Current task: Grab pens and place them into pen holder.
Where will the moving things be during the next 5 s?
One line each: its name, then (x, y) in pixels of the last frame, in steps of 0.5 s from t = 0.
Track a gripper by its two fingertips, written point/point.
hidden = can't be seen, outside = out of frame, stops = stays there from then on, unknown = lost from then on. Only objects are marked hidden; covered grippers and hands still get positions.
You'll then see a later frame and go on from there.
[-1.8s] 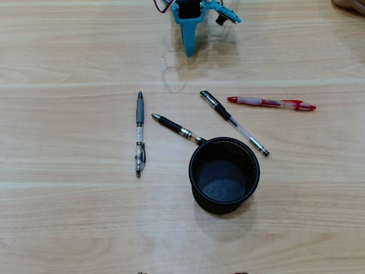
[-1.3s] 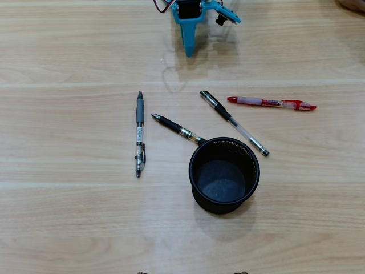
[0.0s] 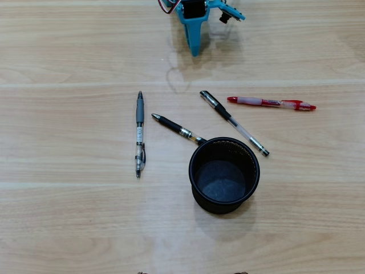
red pen: (271, 103) (271, 103) (271, 103) (271, 103) (271, 103) (271, 103) (271, 103) (271, 103) (281, 96) (285, 87) (262, 97)
gripper: (193, 52)/(194, 55) (193, 52)/(194, 55) (193, 52)/(194, 55) (194, 51)/(195, 54) (226, 55)/(227, 61) (270, 81)/(271, 90) (272, 88)/(273, 103) (269, 96)/(270, 111) (260, 83)/(260, 86) (295, 88)/(295, 91) (239, 98)/(235, 99)

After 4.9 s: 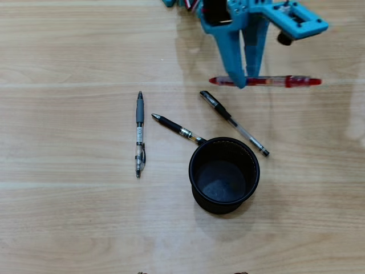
red pen: (265, 81) (248, 161) (237, 172) (229, 179) (224, 182) (220, 184) stops
clear pen with black cap: (234, 123) (234, 123) (234, 123) (234, 123) (234, 123) (234, 123) (234, 123) (234, 123) (234, 123) (234, 123) (243, 109)
gripper: (254, 86)/(251, 87) (247, 164)/(242, 165) (235, 181)/(231, 182) (234, 183)/(226, 185) (237, 183)/(224, 186) (220, 63)/(211, 69) (232, 71)/(226, 79) (234, 87)/(223, 100) (232, 100)/(221, 113) (227, 108)/(216, 119) (224, 100)/(222, 102)

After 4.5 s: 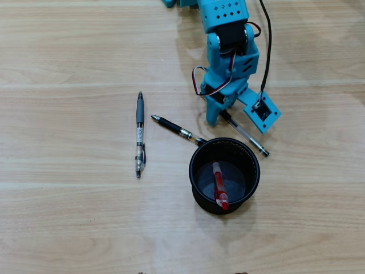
clear pen with black cap: (234, 123) (243, 109) (252, 94) (246, 115) (236, 145) (228, 172) (230, 188) stops
gripper: (227, 108)/(216, 119) (224, 100)/(222, 102) (237, 85)/(234, 87) (249, 115)/(244, 115) (241, 163)/(237, 164) (234, 170)/(229, 171) (231, 173)/(219, 175) (164, 124)/(153, 125) (141, 104)/(128, 110) (144, 114)/(129, 120) (146, 116)/(132, 123)

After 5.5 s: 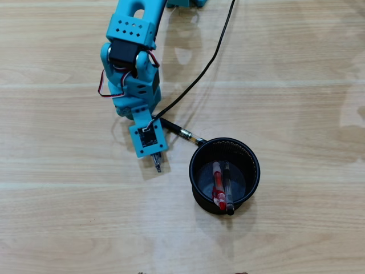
clear pen with black cap: (228, 187) (228, 187) (228, 187) (228, 187) (228, 187) (230, 187) (238, 185) stops
pen with gray grip: (148, 131) (106, 119) (157, 121) (225, 142) (247, 157) (233, 180) (225, 188) stops
gripper: (146, 118)/(143, 119) (110, 116)/(106, 116) (158, 112)/(153, 112) (249, 150)/(244, 151) (251, 160)/(246, 161) (236, 181)/(231, 182) (234, 184)/(219, 187) (173, 124)/(159, 128) (177, 98)/(170, 107) (180, 108)/(174, 117) (184, 117)/(178, 127)

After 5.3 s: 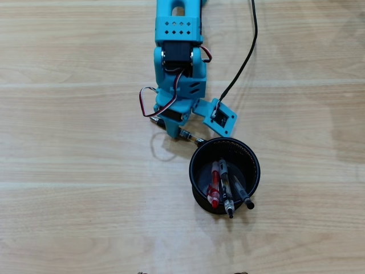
clear pen with black cap: (238, 185) (238, 185) (238, 185) (238, 185) (238, 185) (238, 185) (241, 182) (245, 178) stops
pen with gray grip: (226, 187) (226, 187) (226, 187) (226, 187) (226, 187) (228, 187) (233, 186) (235, 184) stops
black retractable pen: (187, 135) (190, 131) (170, 95) (196, 128) (219, 154) (227, 176) (224, 190) stops
gripper: (184, 124)/(179, 133) (183, 125)/(181, 128) (163, 83)/(161, 86) (194, 120)/(189, 121) (231, 166)/(225, 167) (231, 167)/(226, 168) (237, 167)/(224, 170) (201, 90)/(190, 93) (196, 43)/(195, 47) (192, 44)/(193, 48) (188, 50)/(188, 54)

